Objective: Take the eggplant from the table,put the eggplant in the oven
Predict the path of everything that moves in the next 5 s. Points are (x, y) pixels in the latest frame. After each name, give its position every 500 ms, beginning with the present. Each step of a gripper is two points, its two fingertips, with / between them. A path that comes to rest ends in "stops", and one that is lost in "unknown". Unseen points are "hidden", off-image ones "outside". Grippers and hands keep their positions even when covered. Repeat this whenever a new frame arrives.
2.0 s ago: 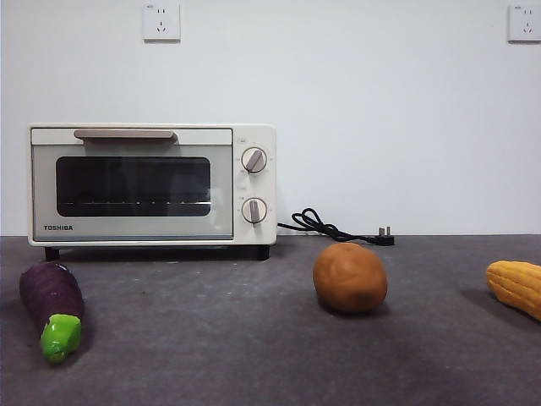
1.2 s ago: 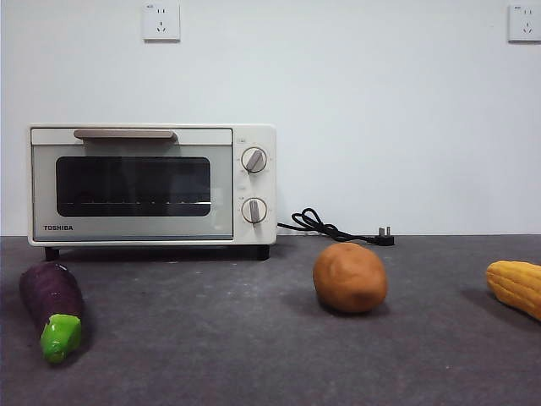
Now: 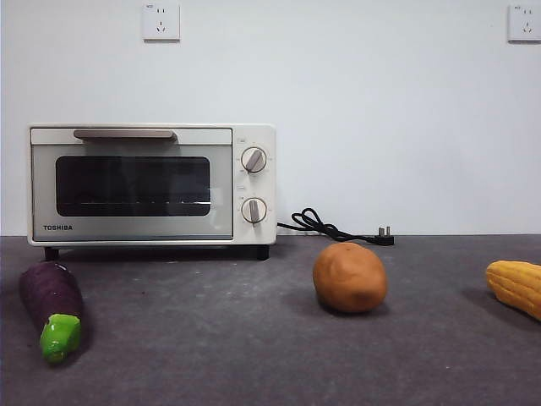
oven door with glass window: (132, 184) (132, 184) (132, 184) (132, 184) (132, 184) (132, 184) (131, 184) (128, 186) (122, 192) (112, 221) (110, 246)
left gripper: outside outside outside (95, 57)/(97, 52) (95, 94)/(97, 90) (100, 127)/(102, 124) (107, 130)/(109, 126) (119, 138)/(122, 133) (138, 160)/(141, 155) (139, 191)/(143, 186) (136, 178)/(139, 173)

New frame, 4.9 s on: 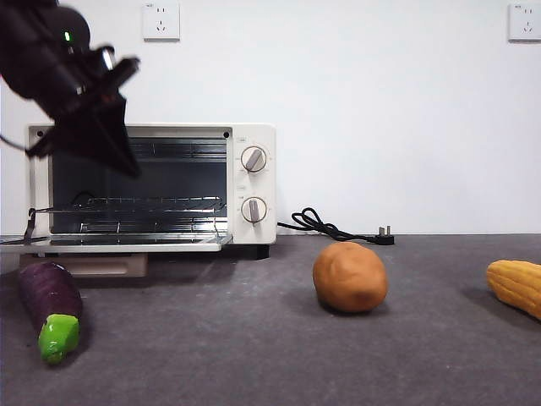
purple eggplant with green stem: (52, 308) (52, 308) (52, 308) (52, 308) (52, 308) (52, 308) (52, 308) (44, 310) (30, 308) (10, 234) (31, 184)
right gripper: outside outside outside (21, 52)/(149, 148) (4, 193)/(124, 249) (0, 254)/(120, 287) (0, 293)/(102, 314) (26, 320)/(81, 324) (37, 321)/(65, 317) (6, 241)/(35, 240) (34, 193)/(57, 200)

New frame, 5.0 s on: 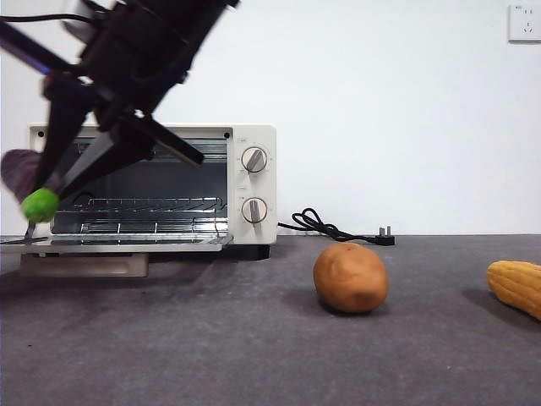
purple eggplant with green stem: (32, 182) (129, 158) (145, 157) (165, 159) (174, 179) (186, 187) (197, 184) (195, 189) (192, 192) stops
right gripper: (35, 191)/(58, 199) (126, 162)/(141, 172) (139, 159)/(153, 172) (155, 159)/(165, 174) (159, 180)/(166, 195) (169, 191)/(177, 203) (184, 187)/(190, 199) (180, 178)/(193, 199) (175, 173)/(193, 199) (176, 168)/(201, 196) (178, 159)/(208, 186)

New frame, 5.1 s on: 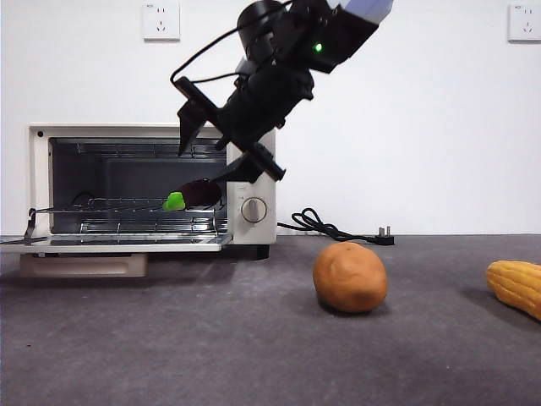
right gripper: (179, 156)/(209, 182) (190, 118)/(226, 140) (241, 0)/(273, 3) outside outside outside outside outside outside outside outside

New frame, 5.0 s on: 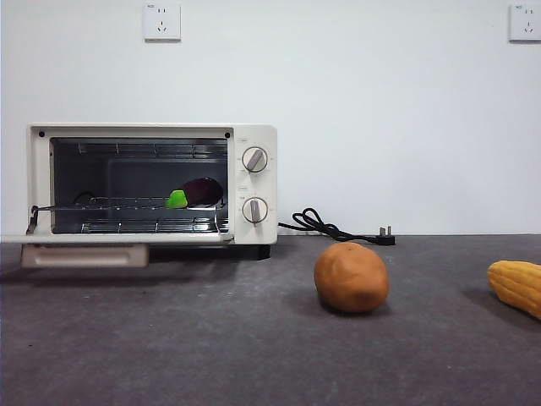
oven door with glass window: (111, 241) (120, 200) (127, 184) (132, 184) stops
left gripper: outside (26, 214)/(27, 209) (51, 173)/(52, 168) (48, 150)/(50, 145) (38, 95)/(40, 90) outside outside outside outside outside outside

